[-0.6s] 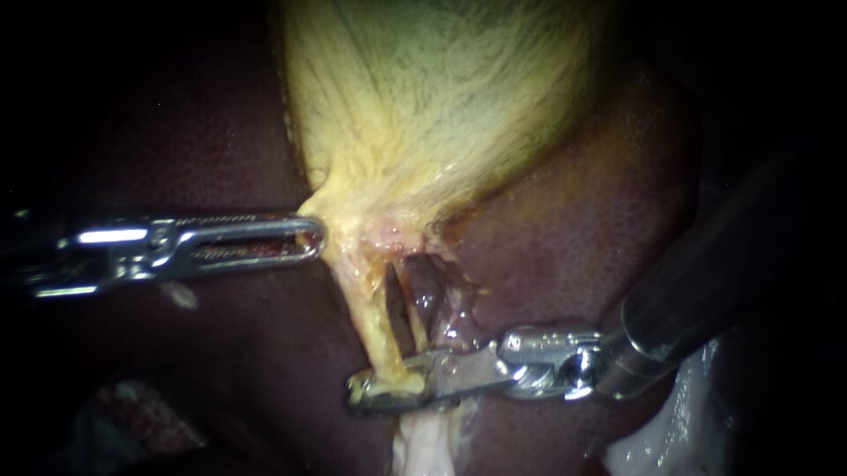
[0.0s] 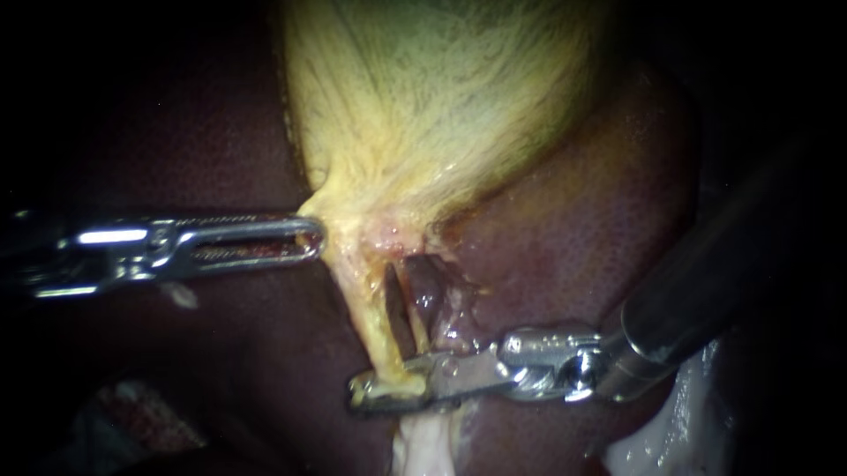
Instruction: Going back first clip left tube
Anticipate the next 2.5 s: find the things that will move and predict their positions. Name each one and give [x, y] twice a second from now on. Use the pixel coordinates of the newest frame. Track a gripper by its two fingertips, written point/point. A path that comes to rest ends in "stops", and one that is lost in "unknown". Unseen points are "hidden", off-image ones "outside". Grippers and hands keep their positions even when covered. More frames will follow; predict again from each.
translucent white surgical clip: [394, 385] [396, 365] stops
right gripper: [352, 381]/[351, 406] [368, 348]/[366, 419] [383, 319]/[378, 396] [425, 313]/[424, 392] [480, 278]/[479, 360] [500, 268]/[500, 353]

